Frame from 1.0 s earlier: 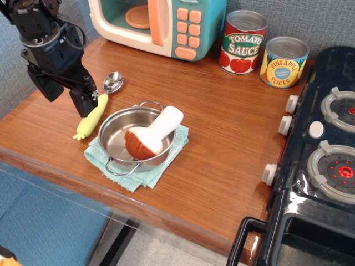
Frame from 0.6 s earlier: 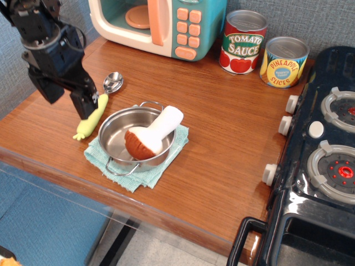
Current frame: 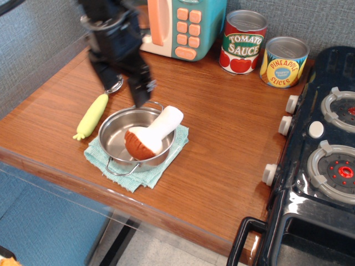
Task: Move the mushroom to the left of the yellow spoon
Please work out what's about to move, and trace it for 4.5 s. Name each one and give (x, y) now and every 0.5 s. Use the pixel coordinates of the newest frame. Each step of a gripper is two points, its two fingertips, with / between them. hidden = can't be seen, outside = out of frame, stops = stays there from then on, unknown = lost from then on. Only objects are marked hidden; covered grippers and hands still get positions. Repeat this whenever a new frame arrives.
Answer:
plush mushroom: (152, 134) (152, 134) (152, 134) (149, 133) (143, 135) (79, 94) (13, 92) (10, 105) (12, 112) (25, 114)
black robot gripper: (110, 88)/(141, 104) (155, 87)/(183, 107) (161, 101)/(189, 122) (169, 108)/(182, 119) (160, 108)/(172, 116) (92, 59)/(106, 68) (23, 60)/(37, 67) (19, 77)/(32, 84) (21, 83)/(34, 90) (21, 85)/(43, 93)

